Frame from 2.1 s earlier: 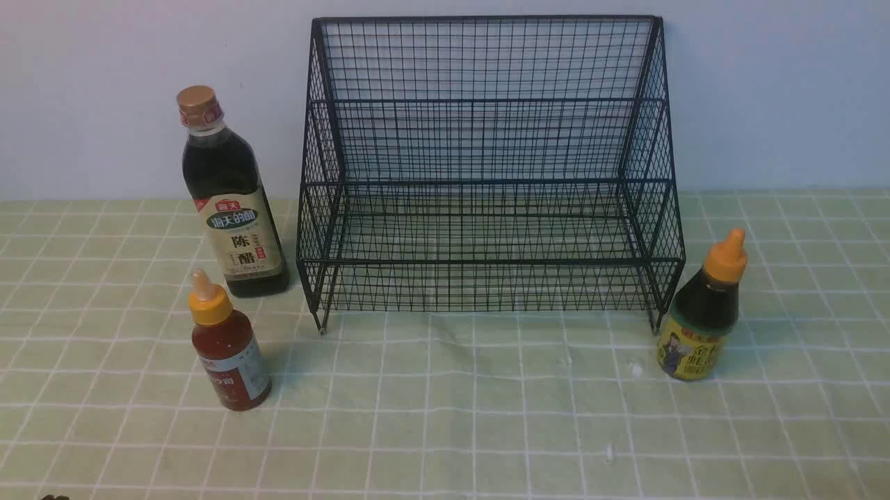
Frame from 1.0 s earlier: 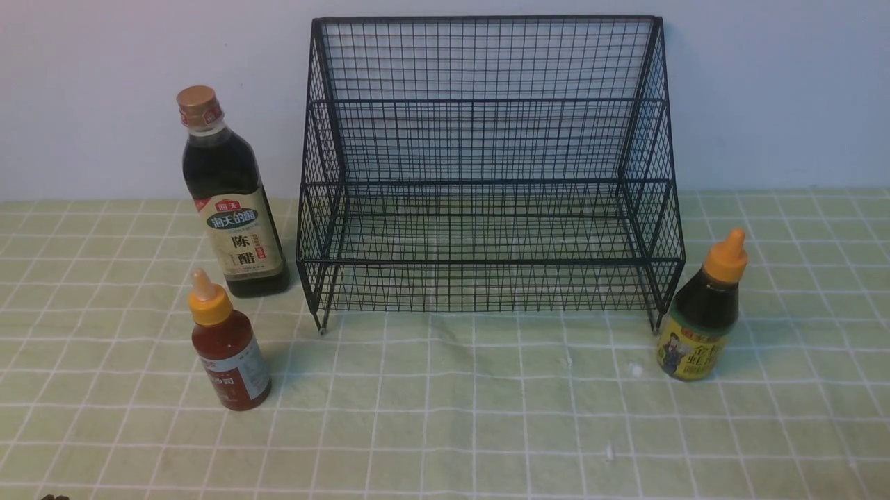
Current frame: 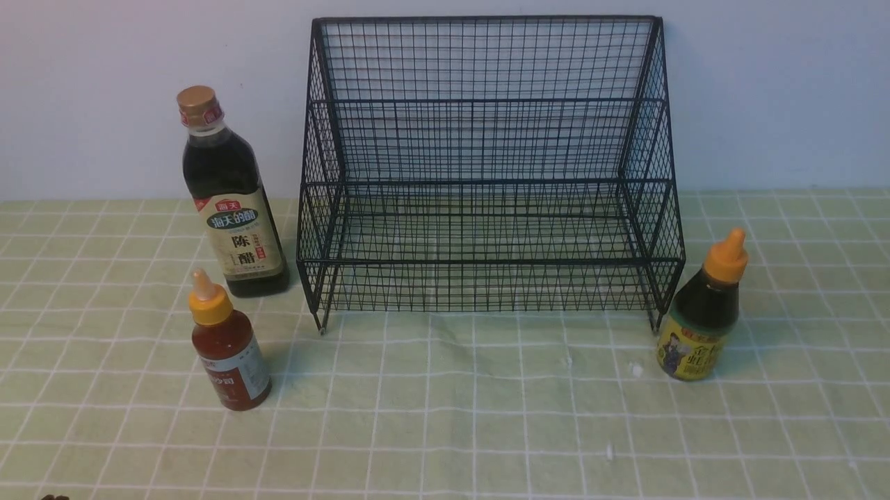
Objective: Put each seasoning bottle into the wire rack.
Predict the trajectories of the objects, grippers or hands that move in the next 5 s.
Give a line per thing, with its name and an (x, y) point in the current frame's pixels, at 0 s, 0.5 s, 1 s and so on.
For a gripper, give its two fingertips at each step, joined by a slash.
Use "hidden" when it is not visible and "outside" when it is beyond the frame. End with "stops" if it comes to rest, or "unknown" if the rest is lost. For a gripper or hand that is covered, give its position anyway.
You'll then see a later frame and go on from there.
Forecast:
dark sauce bottle with yellow label: (701, 315) (701, 315) (701, 315) (704, 303) (690, 228) (613, 181) (606, 220) (597, 230) stops
robot's left gripper: outside outside outside outside outside outside outside outside (57, 457)/(57, 457) outside (6, 379)/(6, 379)
robot's right gripper: outside (883, 217)/(889, 217) (720, 246)/(782, 234) (706, 275)/(737, 270) (696, 154)/(732, 146) (614, 139)/(644, 127) (596, 193)/(624, 182) (586, 202)/(624, 189) (759, 34)/(800, 19) outside outside

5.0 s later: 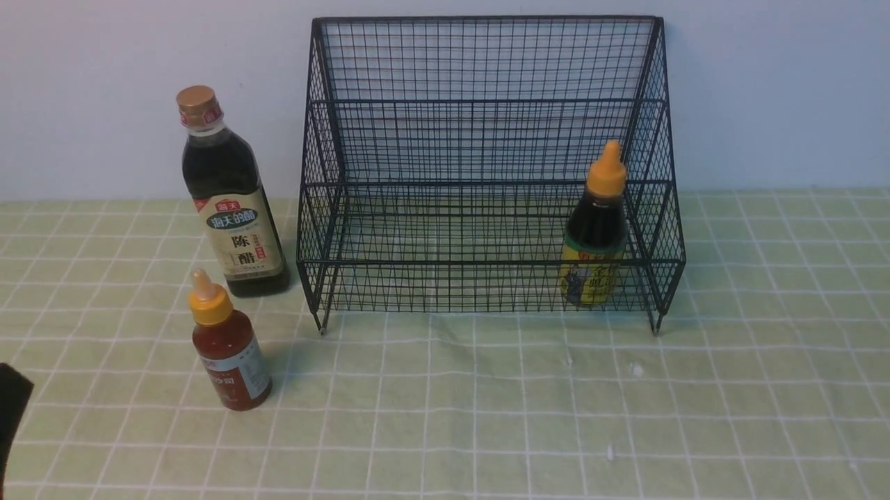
red sauce squeeze bottle: (228, 349) (228, 349) (228, 349) (228, 349) (244, 333) (277, 305) (318, 272) (360, 239) (373, 237) stops
robot's left gripper: (6, 379)/(6, 379) (150, 326)/(150, 326) (160, 234)/(183, 241) (179, 279)/(240, 296) (208, 310)/(234, 317) (302, 188)/(330, 198) (347, 144)/(374, 157) (361, 202)/(386, 214) (346, 176)/(398, 198) (193, 1)/(194, 2) (148, 36)/(176, 41)

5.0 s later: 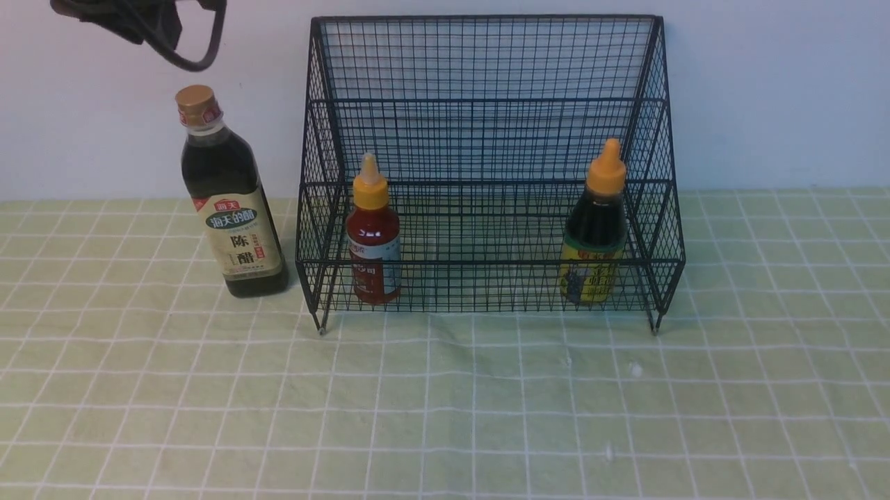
tall dark vinegar bottle: (231, 200) (222, 199) (212, 197) (203, 196) (230, 102) (264, 36) (326, 75) (365, 116) (373, 144) (384, 144) (385, 144)
robot's left gripper: (148, 36)/(176, 41) (172, 89)/(249, 106) (190, 116)/(231, 126) (170, 102)/(208, 111) outside outside outside (346, 25)/(381, 33) (345, 29)/(389, 39) outside outside

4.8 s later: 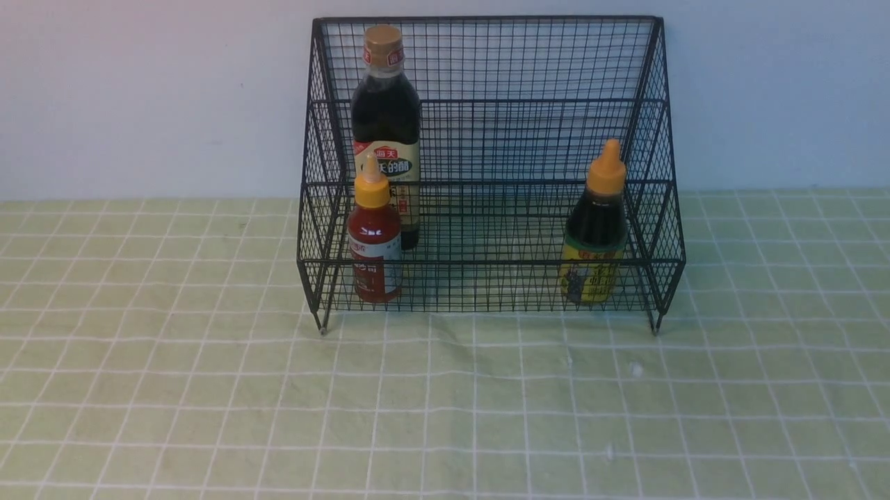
robot's left gripper: outside outside (114, 219)/(114, 219) (37, 278)/(37, 278) outside outside stops

